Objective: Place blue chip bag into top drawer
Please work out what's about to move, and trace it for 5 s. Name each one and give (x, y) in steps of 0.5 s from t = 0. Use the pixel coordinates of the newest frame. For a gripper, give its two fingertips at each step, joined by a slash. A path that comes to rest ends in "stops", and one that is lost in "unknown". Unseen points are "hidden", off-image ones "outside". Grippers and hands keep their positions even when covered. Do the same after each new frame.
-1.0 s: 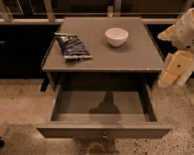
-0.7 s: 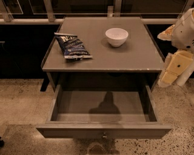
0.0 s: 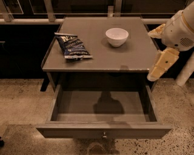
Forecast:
blue chip bag: (72, 47) (72, 47) (72, 47) (72, 47) (72, 47) (72, 47) (72, 47) (72, 47) (72, 46) (73, 44) (73, 42)
robot gripper: (150, 79)/(148, 34) (126, 73)/(126, 33) (102, 66)/(106, 27) (92, 64)/(96, 27) (93, 64)/(100, 29) (89, 61)/(97, 30) (85, 57)/(93, 32) (81, 56)/(90, 35) (79, 58)/(89, 41) (78, 56)/(86, 42) (77, 54)/(84, 43)

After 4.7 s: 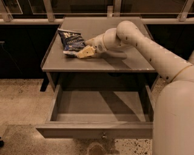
blue chip bag: (73, 43) (73, 42) (76, 43) (82, 44) (87, 45) (92, 62) (95, 76) (101, 86) (113, 89) (115, 87) (115, 85)
robot gripper: (77, 56)/(85, 43) (77, 54)/(84, 43) (81, 53)/(87, 44) (85, 53)/(92, 45) (90, 53)/(96, 46) (95, 69)/(101, 62) (95, 85)/(104, 78) (98, 97)/(109, 91) (109, 100)/(119, 95) (113, 95)/(122, 91) (114, 92)/(122, 88)

